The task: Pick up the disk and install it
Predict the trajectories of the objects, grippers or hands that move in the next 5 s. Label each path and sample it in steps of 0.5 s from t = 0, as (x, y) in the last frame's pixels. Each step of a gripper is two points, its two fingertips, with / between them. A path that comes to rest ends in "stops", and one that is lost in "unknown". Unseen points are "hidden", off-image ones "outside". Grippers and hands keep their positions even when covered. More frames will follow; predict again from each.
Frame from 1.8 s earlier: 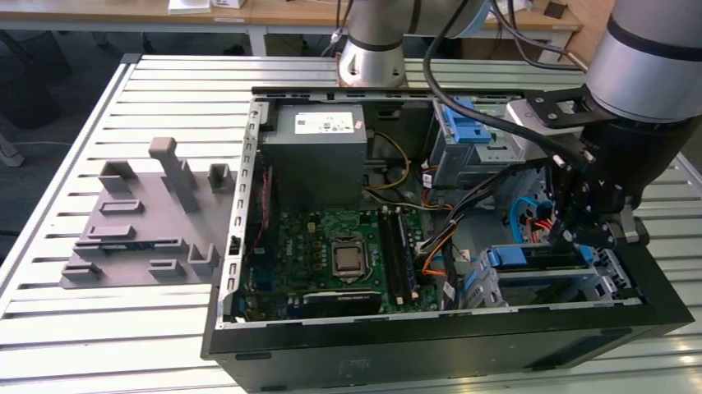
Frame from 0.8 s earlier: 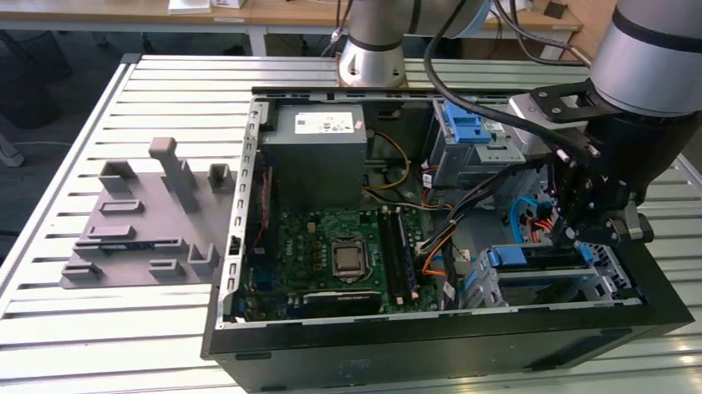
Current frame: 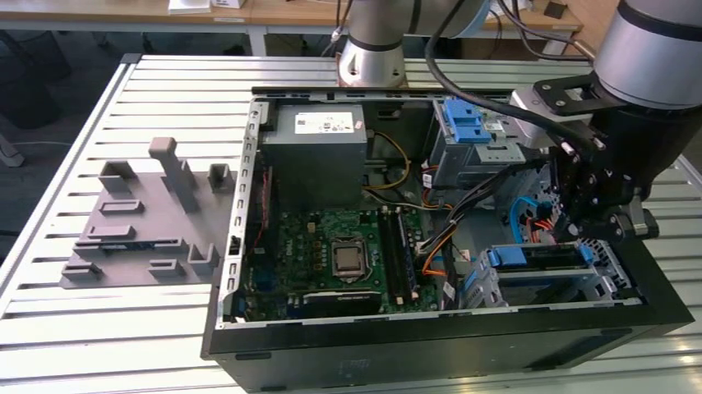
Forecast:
gripper: (561, 237)/(561, 238) (561, 235)/(561, 235) (556, 234)/(556, 235) (555, 231)/(555, 231) (551, 226)/(551, 226) (546, 223)/(546, 223) (544, 218)/(545, 219) (542, 215)/(543, 215) (544, 211)/(544, 212) (544, 208)/(544, 208) (541, 203)/(544, 208)

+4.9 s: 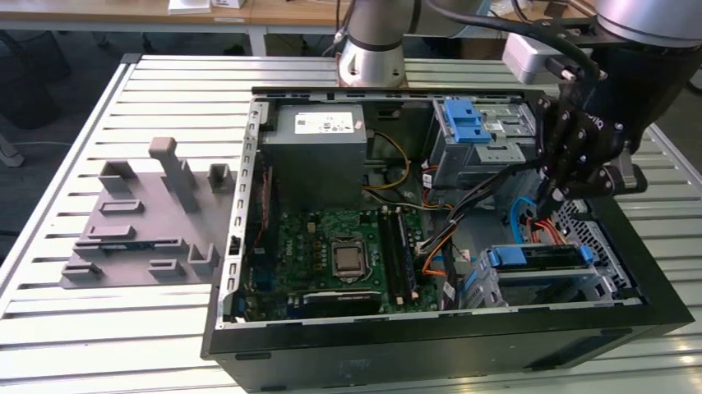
gripper: (542, 204)/(543, 207) (540, 203)/(543, 208) (538, 202)/(541, 208) (536, 203)/(539, 208) (535, 204)/(538, 209) (534, 205)/(537, 210) (532, 204)/(538, 214) (531, 205)/(537, 215) (531, 207)/(534, 212) (528, 204)/(530, 208) (529, 211)/(532, 215)

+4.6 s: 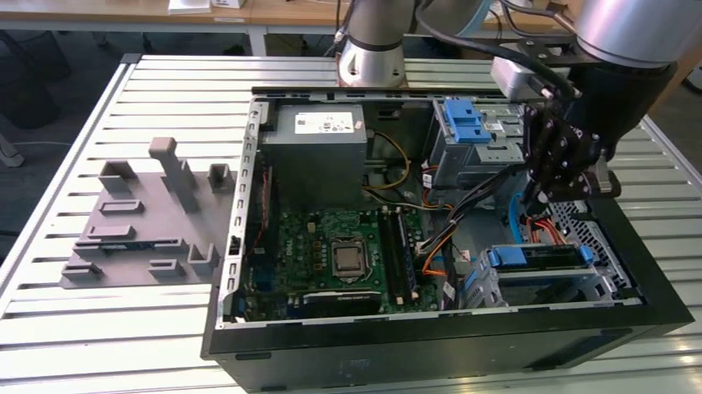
gripper: (528, 204)/(530, 209) (530, 213)/(532, 217) (530, 218)/(532, 223) (531, 224)/(533, 229) (531, 228)/(534, 233) (533, 235)/(536, 240) (535, 239)/(538, 244) stops

